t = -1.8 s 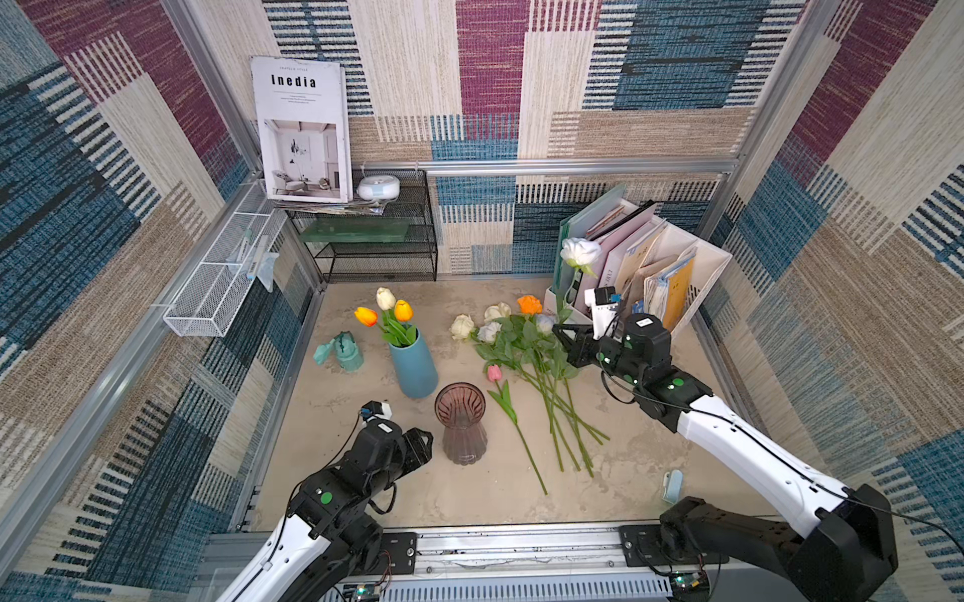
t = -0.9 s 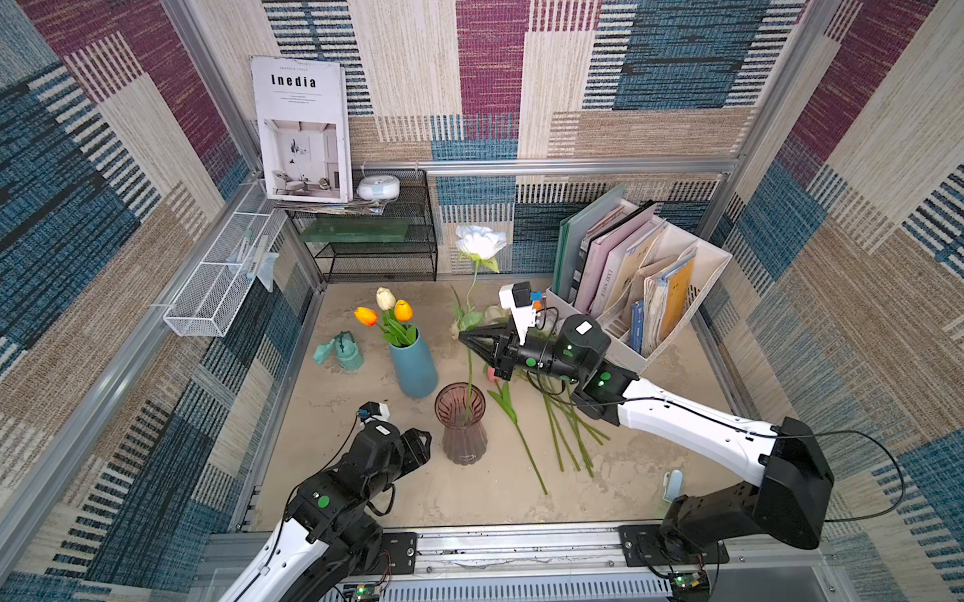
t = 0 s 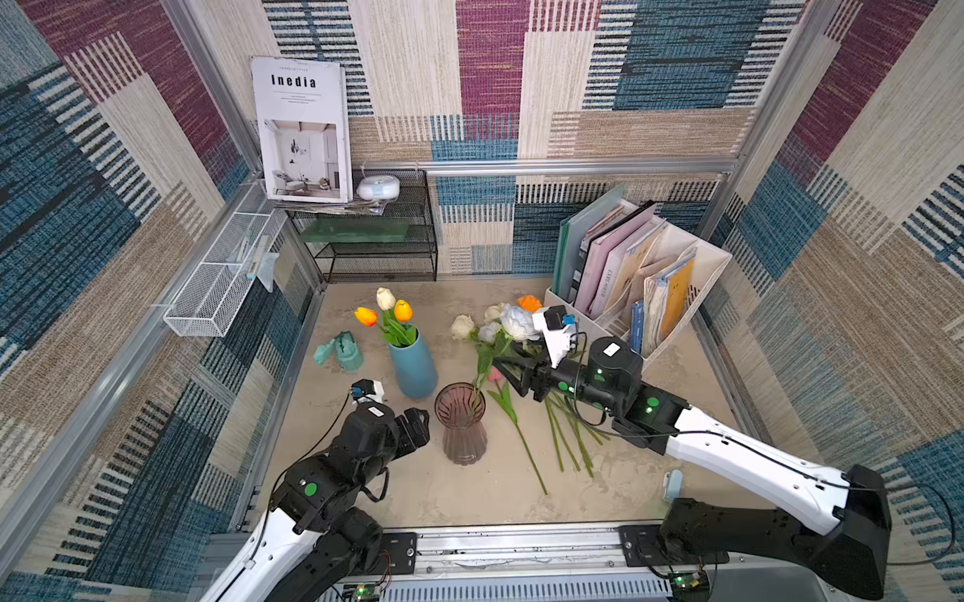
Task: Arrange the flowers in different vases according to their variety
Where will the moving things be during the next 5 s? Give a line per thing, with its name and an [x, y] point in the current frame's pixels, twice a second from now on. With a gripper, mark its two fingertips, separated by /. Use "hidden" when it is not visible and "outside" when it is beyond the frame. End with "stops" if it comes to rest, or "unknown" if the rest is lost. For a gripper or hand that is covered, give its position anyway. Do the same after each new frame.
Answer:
orange rose: [553, 367] [553, 367] [553, 367] [553, 367] [555, 352] [568, 286] [590, 166] [494, 196] [452, 267] [455, 308] [458, 321]
robot's right gripper: [494, 359]/[511, 344] [559, 354]/[579, 351] [551, 373]/[563, 373] [544, 383]/[552, 382] [549, 375]/[551, 375] [569, 329]/[570, 328] [576, 252]/[577, 251] [480, 291]/[481, 289] [453, 343]/[455, 341] [452, 375]/[463, 362] [490, 380]/[504, 366]

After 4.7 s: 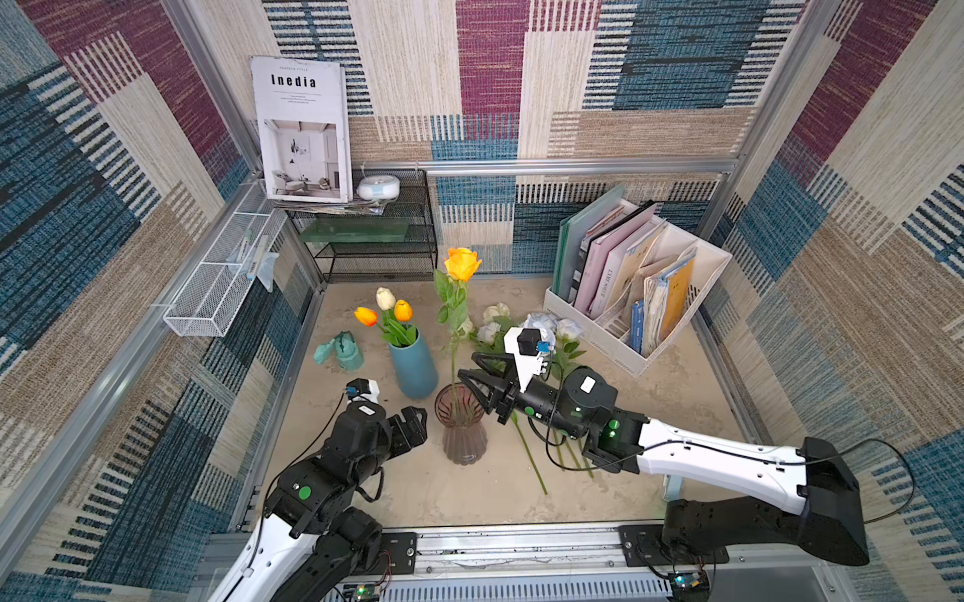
pink tulip: [514, 418] [514, 418] [514, 418] [514, 418] [513, 417] [535, 376] [563, 315] [522, 239] [429, 197] [390, 240] [363, 282]
robot's left gripper: [389, 428]/[425, 412] [385, 429]/[422, 415] [386, 452]/[420, 435] [394, 455]/[427, 437] [406, 453]/[435, 438] [414, 445]/[440, 432] [390, 424]/[425, 409] [384, 414]/[419, 404] [359, 439]/[392, 424] [350, 444]/[382, 430] [348, 446]/[380, 432]
robot's right gripper: [460, 373]/[473, 357] [525, 388]/[538, 377] [535, 416]/[549, 410] [518, 430]/[530, 425] [509, 428]/[517, 424] [530, 412]/[532, 412] [565, 333]/[567, 332] [527, 278]/[528, 277] [411, 244]/[413, 243] [368, 295]/[369, 293] [370, 297]/[372, 295]

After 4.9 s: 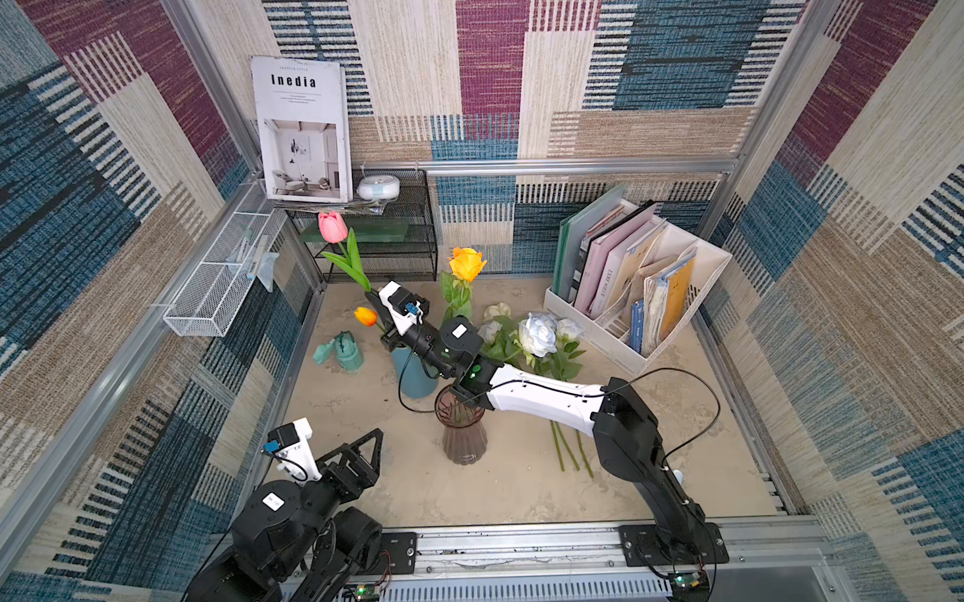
pink tulip: [359, 275] [371, 295] hidden [402, 337] stops
white rose: [571, 382] [571, 382] [571, 382] [571, 382] [571, 382] [571, 382] [570, 381] [581, 340] [607, 253] [539, 265] [471, 277]
robot's left gripper: [349, 446]/[380, 431] [352, 446]/[385, 430] [366, 444]/[401, 429] [370, 436]/[408, 420] [377, 449]/[414, 430] [379, 448]/[416, 429] [381, 448]/[417, 430] [383, 445]/[419, 427] stops
robot's right gripper: [367, 293]/[368, 291] [376, 315]/[394, 299] [386, 299]/[407, 280] [537, 322]/[555, 315] [561, 363]/[575, 363] [560, 384]/[572, 384] [560, 390]/[567, 390] [568, 362]/[570, 362] [597, 288]/[600, 288] [569, 263]/[570, 261] [475, 310]/[476, 308]

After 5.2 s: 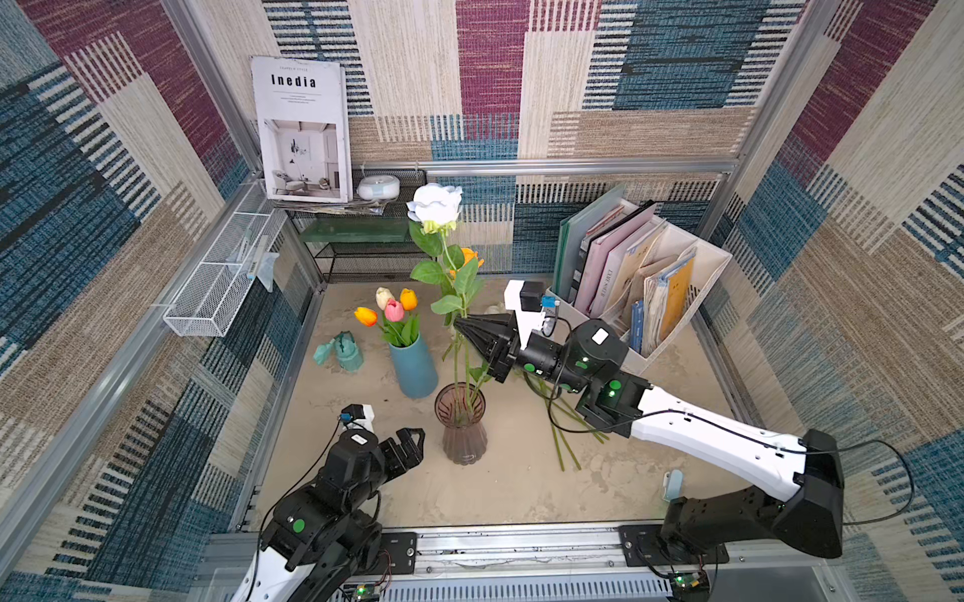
white rose: [500, 367] [500, 367] [500, 367] [500, 367] [500, 367] [475, 348] [460, 337] stops
orange rose: [459, 322] [459, 322] [459, 322] [459, 322] [459, 322] [429, 312] [411, 306] stops
white rose: [449, 281] [432, 322] [422, 364] [426, 361] [425, 361] [399, 355] [383, 354] stops
ribbed pink glass vase: [462, 423] [462, 423] [462, 423] [462, 423] [462, 423] [443, 407] [434, 399] stops
robot's left gripper: [389, 450]/[422, 432] [391, 452]/[425, 434] [394, 453]/[426, 435] [405, 461]/[434, 443] [403, 458]/[432, 440] [402, 458]/[431, 441] [408, 461]/[435, 446] [433, 463]/[466, 456] [517, 433]/[547, 433] [560, 385]/[575, 384] [540, 377]/[555, 377]
robot's right gripper: [456, 321]/[458, 318] [443, 357]/[445, 355] [456, 387]/[469, 366] [495, 444]/[504, 429] [481, 455]/[490, 442] [462, 440]/[472, 428] [457, 424]/[469, 413] [511, 390]/[531, 382] [579, 368]/[599, 369] [601, 374]/[619, 377] [601, 382]/[618, 385]

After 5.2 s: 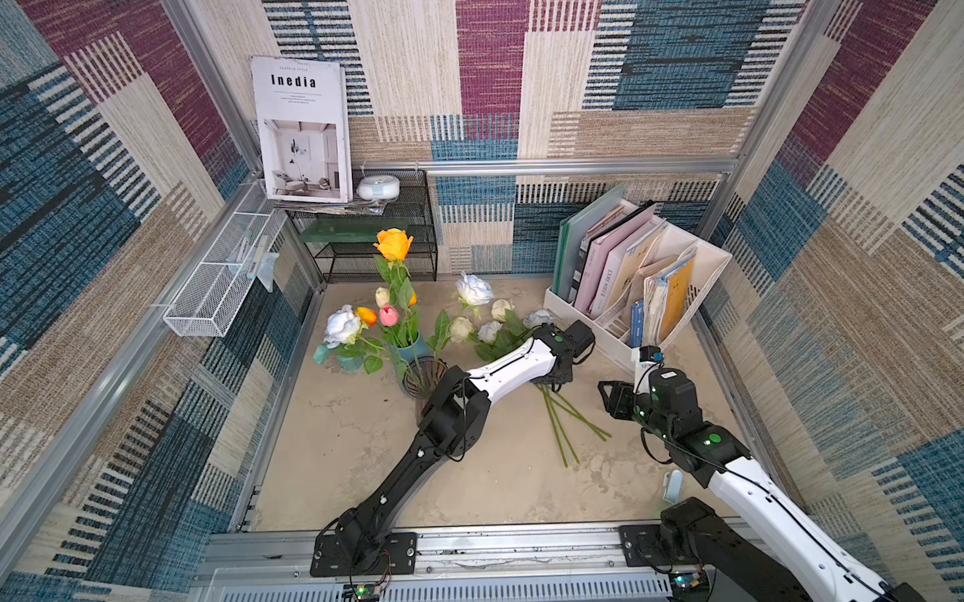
white rose: [547, 375] [547, 373] [544, 336] [505, 269] [445, 239] [420, 268] [406, 300] [404, 334] [419, 347] [423, 378] [410, 412]
white rose: [530, 373] [530, 373] [530, 373] [530, 373] [530, 373] [530, 373] [530, 373] [530, 373] [531, 371] [528, 346] [524, 288]
robot's left gripper: [541, 375]/[554, 375] [545, 367]/[548, 367] [538, 344]/[541, 345] [501, 295]/[505, 296] [439, 263]/[444, 265] [419, 286]/[423, 287] [414, 319]/[421, 321] [381, 326]/[427, 335] [376, 372]/[416, 370] [359, 373]/[402, 368] [358, 424]/[395, 410]
robot's right gripper: [600, 384]/[616, 386] [596, 386]/[612, 389] [582, 388]/[597, 390] [565, 390]/[577, 391] [556, 384]/[568, 384] [539, 363]/[550, 362] [524, 370]/[534, 365] [525, 385]/[533, 380] [526, 385]/[534, 379] [529, 362]/[530, 361] [531, 320]/[532, 319]

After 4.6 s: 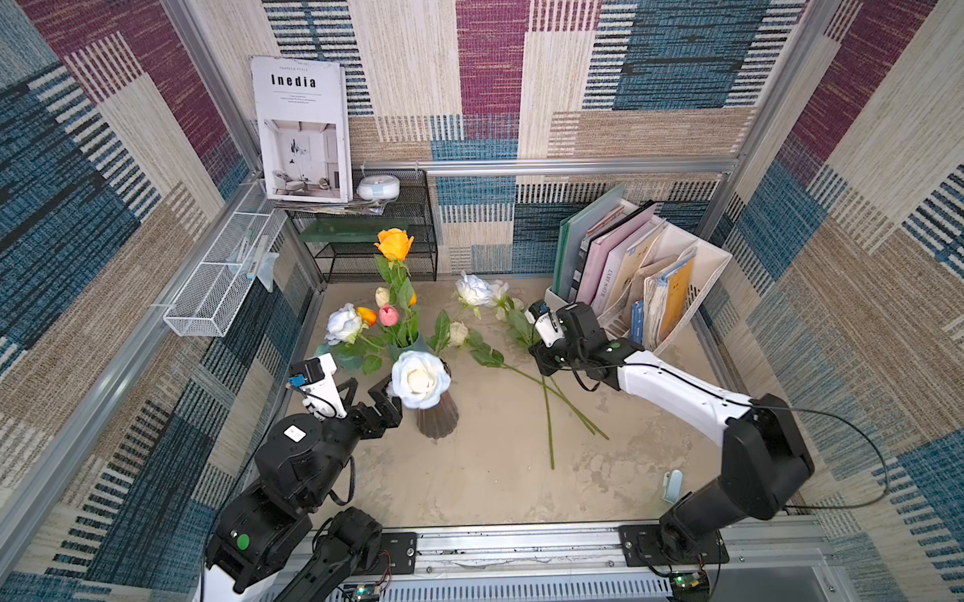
white rose: [423, 385] [407, 418] [404, 421] [398, 419] [397, 418] stops
white rose: [527, 340] [523, 275] [490, 225] [422, 249] [405, 343] [387, 339] stops
cream rose: [515, 372] [515, 372] [515, 372] [515, 372] [515, 372] [515, 372] [516, 372] [519, 371] [527, 368] [521, 302] [493, 226]
robot's left gripper: [356, 380]/[399, 373] [354, 426]/[390, 411] [308, 418]/[349, 402] [306, 417]/[351, 402] [322, 363]/[372, 357] [391, 326]/[436, 327] [387, 342]/[431, 344] [359, 373]/[404, 375] [357, 379]/[402, 380] stops
robot's right gripper: [529, 351]/[531, 350] [527, 316]/[528, 314] [488, 282]/[489, 280] [426, 294]/[427, 292] [424, 346]/[434, 327] [500, 345]/[516, 334] [524, 365]/[539, 360] [514, 379]/[526, 371] [518, 367]/[518, 367] [523, 311]/[525, 310] [491, 279]/[492, 277]

